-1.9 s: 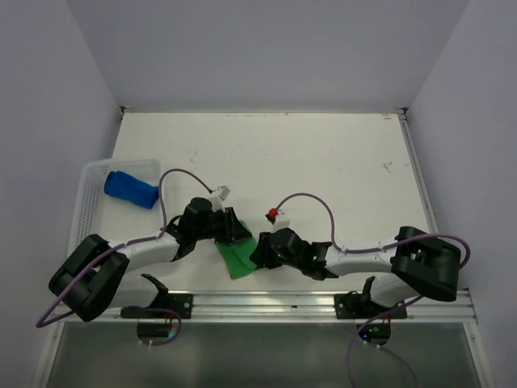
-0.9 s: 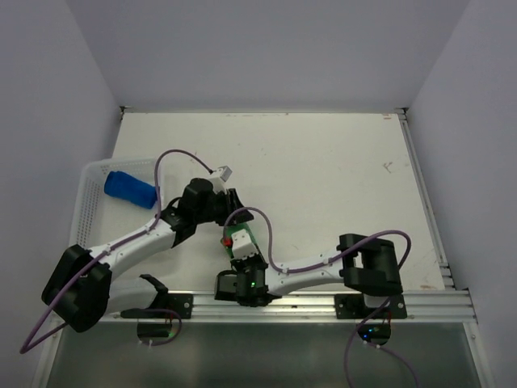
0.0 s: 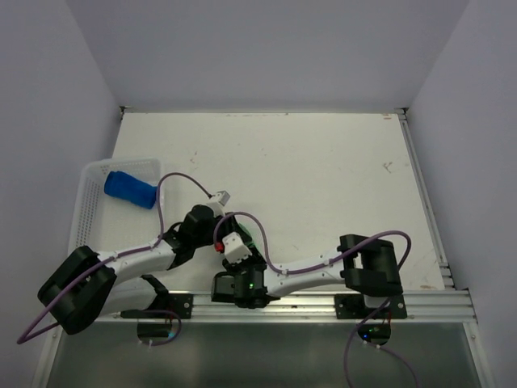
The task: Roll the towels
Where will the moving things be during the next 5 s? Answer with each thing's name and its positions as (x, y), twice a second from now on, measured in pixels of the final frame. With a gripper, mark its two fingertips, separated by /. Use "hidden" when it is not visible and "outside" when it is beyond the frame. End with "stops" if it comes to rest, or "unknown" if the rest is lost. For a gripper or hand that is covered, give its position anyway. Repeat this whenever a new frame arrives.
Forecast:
robot's left gripper: (244, 239)/(250, 239) (244, 239)/(250, 239) (244, 239)/(250, 239) (242, 237)/(248, 237) (237, 218)/(244, 217) (238, 221)/(245, 221) (236, 232)/(242, 232) stops

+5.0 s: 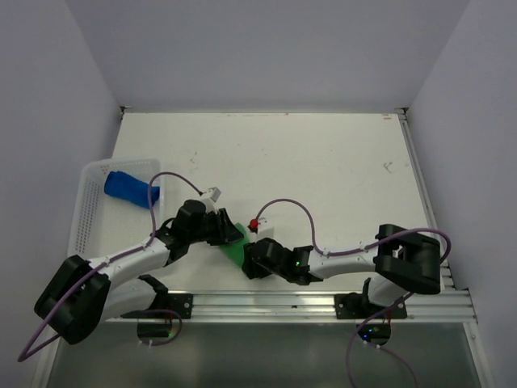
green towel: (242, 247) (237, 245) (232, 237) (228, 235) (223, 237) (221, 237) (216, 235) (212, 232) (168, 196) (120, 203) (127, 219)
robot's left gripper: (235, 235)/(242, 235) (218, 216)/(242, 212) (207, 234)/(232, 226) (209, 243)/(233, 234) (212, 244)/(235, 235) (221, 241)/(229, 238) (218, 240)/(225, 238) (208, 228)/(215, 227) (156, 176)/(164, 172) (107, 209)/(113, 203) (121, 225)/(127, 220)
robot's right gripper: (244, 267)/(253, 264) (241, 266)/(251, 261) (235, 257)/(244, 254) (227, 257)/(237, 253) (223, 260)/(232, 256) (222, 259)/(231, 255) (226, 261)/(246, 251) (243, 260)/(266, 250) (249, 261)/(272, 251) (256, 262)/(278, 252) (260, 263)/(281, 253)

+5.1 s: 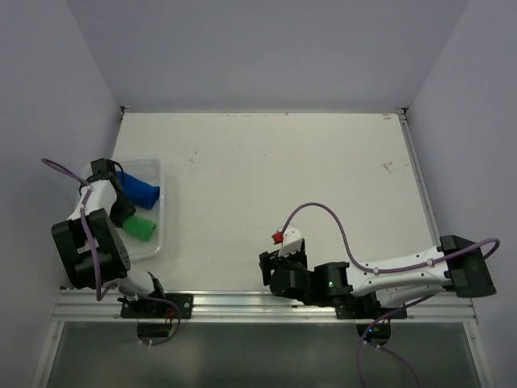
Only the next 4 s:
robot's left gripper: (122, 226)/(128, 220) (119, 231)/(135, 219) (115, 231)/(137, 214) (108, 229)/(131, 211) (97, 207)/(121, 188) (155, 152)/(184, 143) (173, 163)/(203, 162) stops
robot's right gripper: (260, 263)/(282, 253) (266, 257)/(288, 249) (270, 253)/(292, 246) (270, 254)/(292, 247) (270, 254)/(293, 247) (295, 202)/(321, 204) (314, 176)/(343, 180) (320, 175)/(350, 179) (319, 178)/(349, 181)

